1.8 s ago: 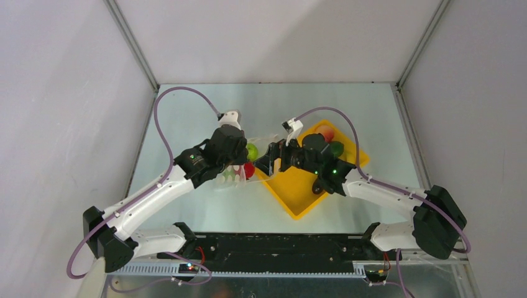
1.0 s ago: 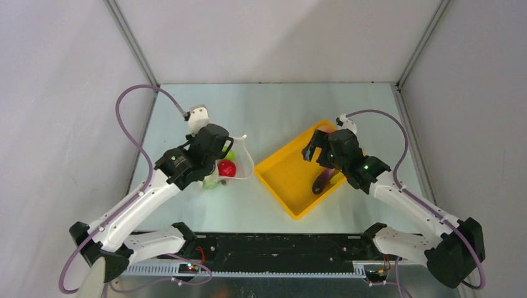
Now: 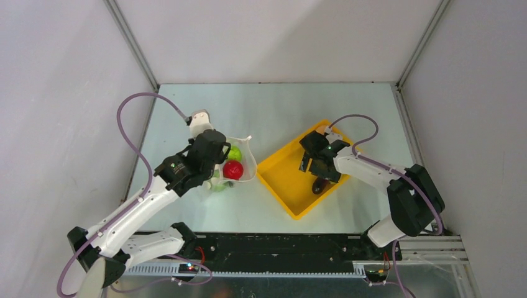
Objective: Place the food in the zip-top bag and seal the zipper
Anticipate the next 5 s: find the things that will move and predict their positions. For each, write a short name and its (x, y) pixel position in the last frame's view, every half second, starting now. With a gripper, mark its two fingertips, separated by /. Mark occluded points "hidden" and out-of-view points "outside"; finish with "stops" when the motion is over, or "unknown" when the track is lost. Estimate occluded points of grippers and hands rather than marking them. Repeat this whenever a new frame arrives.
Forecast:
clear polka-dot zip-top bag: (230, 164) (230, 164) (231, 164) (232, 164) (235, 165) (238, 165) (239, 165) (239, 165) (239, 165) (240, 163) (242, 161)
purple toy eggplant: (324, 179) (322, 178) (317, 175) (310, 167) (295, 158) (268, 151) (252, 148) (247, 158) stops
left gripper: (223, 159)/(221, 161) (223, 159)/(220, 162) (222, 160)/(220, 162) (224, 160)/(222, 162) (227, 160)/(225, 162) (231, 160)/(228, 162) (233, 160)/(231, 162) (234, 160)/(231, 162) (234, 160)/(231, 162) (234, 158)/(232, 160) (236, 156)/(233, 158)
right gripper: (302, 170)/(328, 178) (304, 172)/(325, 179) (308, 174)/(322, 179) (303, 168)/(316, 172) (288, 163)/(302, 163) (263, 159)/(277, 156) (246, 156)/(259, 156) (240, 159)/(252, 163) (238, 163)/(250, 167) (267, 158)/(280, 162) (315, 158)/(329, 161)

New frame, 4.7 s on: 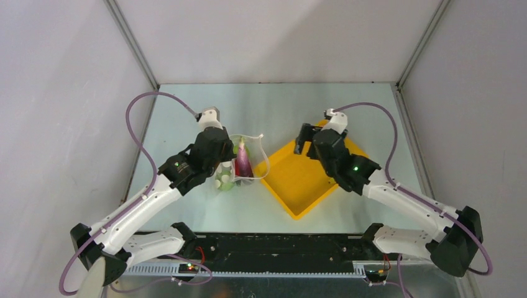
yellow toy banana: (345, 167) (345, 167) (345, 167) (345, 167) (344, 167) (339, 166) (337, 166) (336, 161) (329, 151) (291, 135) (255, 143)
right gripper: (296, 153)/(310, 157) (333, 163)/(348, 165) (333, 165)/(351, 163) (336, 164)/(355, 162) (336, 162)/(355, 163) (335, 160)/(353, 163) (335, 160)/(348, 164) (336, 155)/(347, 159) (327, 148)/(337, 152) (291, 132)/(299, 141) (254, 137)/(262, 148)

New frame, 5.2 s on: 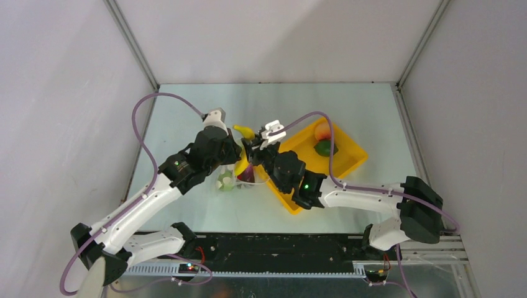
purple toy eggplant: (247, 166) (243, 169) (241, 170) (239, 172) (239, 173) (236, 173) (239, 175) (236, 177) (233, 180) stops
yellow toy banana: (245, 149) (243, 159) (244, 166) (245, 172) (247, 173) (246, 171) (252, 170) (251, 173) stops
right gripper: (244, 142)/(252, 153) (242, 149)/(250, 161) (243, 155)/(251, 166) (245, 161)/(252, 171) (245, 162)/(251, 172) (240, 160)/(247, 171) (241, 156)/(249, 173) (262, 151)/(271, 165) (295, 146)/(310, 149) (318, 145)/(341, 153) (316, 142)/(342, 153)

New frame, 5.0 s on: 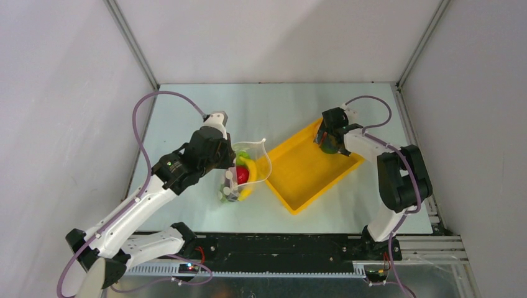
dark green toy avocado: (330, 146) (330, 144) (329, 143) hidden (303, 137) (269, 150) (250, 171) (247, 177) stops
right gripper: (316, 142)/(343, 153) (317, 142)/(341, 153) (318, 142)/(339, 152) (315, 143)/(333, 153) (299, 143)/(312, 152) (263, 162)/(276, 150) (248, 168)/(261, 151) (266, 149)/(274, 153) (299, 134)/(311, 144) (311, 128)/(327, 140) (311, 129)/(328, 139)

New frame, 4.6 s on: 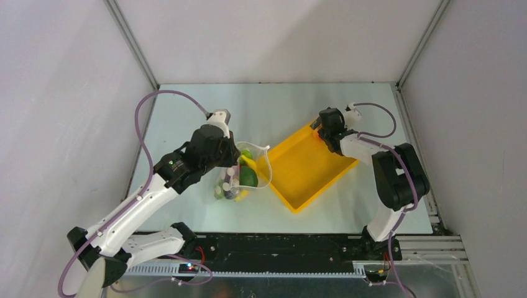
orange-pink toy peach: (323, 130) hidden hidden (318, 119) (293, 130) (254, 151) (256, 161) (259, 173) stops
right gripper: (312, 127)/(328, 140) (311, 130)/(327, 138) (309, 129)/(326, 136) (308, 124)/(324, 127) (284, 139)/(302, 132) (247, 162)/(265, 147) (245, 161)/(259, 159) (248, 159)/(261, 171) (257, 160)/(269, 173) (266, 164)/(274, 175) (268, 165)/(273, 173)

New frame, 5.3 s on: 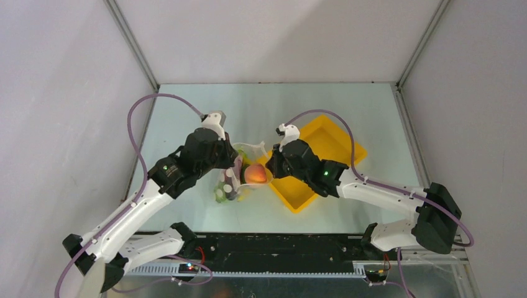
light green round toy fruit: (240, 156) hidden hidden hidden (222, 179) (225, 178) (225, 177) (224, 174) (223, 177) stops
purple toy eggplant: (232, 179) (243, 182) (244, 185) (241, 188) stops
dark green toy avocado: (248, 175) (249, 168) hidden hidden (235, 174) (238, 173) (238, 171) (239, 169) (240, 171) stops
left gripper: (236, 161)/(233, 164) (242, 163)/(239, 166) (251, 163)/(246, 169) (254, 159)/(245, 173) (226, 141)/(221, 163) (221, 147)/(213, 170) (221, 152)/(206, 174) (218, 155)/(204, 176) (214, 151)/(211, 179) stops
right gripper: (267, 165)/(271, 171) (255, 149)/(258, 154) (245, 146)/(248, 150) (238, 153)/(242, 156) (231, 163)/(235, 164) (237, 162)/(241, 163) (237, 161)/(240, 162) (235, 154)/(239, 155) (233, 153)/(236, 154) (235, 156)/(238, 157) (237, 160)/(240, 161)

